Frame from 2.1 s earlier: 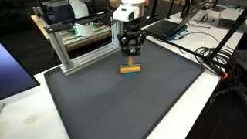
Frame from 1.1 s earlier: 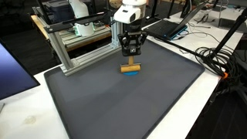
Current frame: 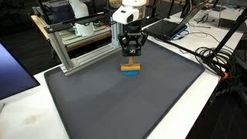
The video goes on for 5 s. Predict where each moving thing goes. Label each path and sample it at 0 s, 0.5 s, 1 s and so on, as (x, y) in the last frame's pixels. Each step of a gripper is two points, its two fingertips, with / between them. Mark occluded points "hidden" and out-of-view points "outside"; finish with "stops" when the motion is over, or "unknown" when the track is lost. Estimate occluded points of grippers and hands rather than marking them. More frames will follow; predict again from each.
wooden roller: (131, 64) (131, 66) (132, 68) (132, 69) (132, 70) (132, 69) (131, 65) (130, 62) (129, 59) (130, 61) (131, 63)

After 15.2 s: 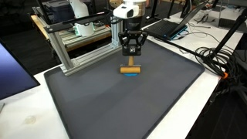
wooden roller: (130, 66) (131, 66) (131, 66) (131, 67) (131, 67) (131, 69) (131, 71) (129, 72) (127, 66) (125, 49) (124, 37)
gripper: (128, 53)/(136, 52) (128, 53)/(136, 53) (128, 53)/(136, 53) (128, 54)/(136, 54) (128, 54)/(136, 54) (128, 56)/(137, 56) (129, 57)/(137, 57) (126, 58)/(134, 59) (123, 53)/(132, 53) (121, 31)/(130, 30) (121, 19)/(128, 18)

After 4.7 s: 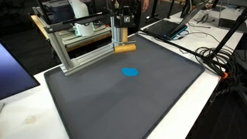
wooden roller: (125, 43) (122, 36) (115, 33) (110, 32) (108, 30) (106, 29) stops
gripper: (121, 25)/(129, 24) (120, 18)/(127, 17) (112, 15)/(118, 15) (105, 15)/(112, 14) (103, 15)/(109, 13) (100, 14)/(107, 13) (98, 13)/(110, 10) (98, 11)/(111, 9) (98, 8)/(111, 6) (97, 0)/(111, 0) outside

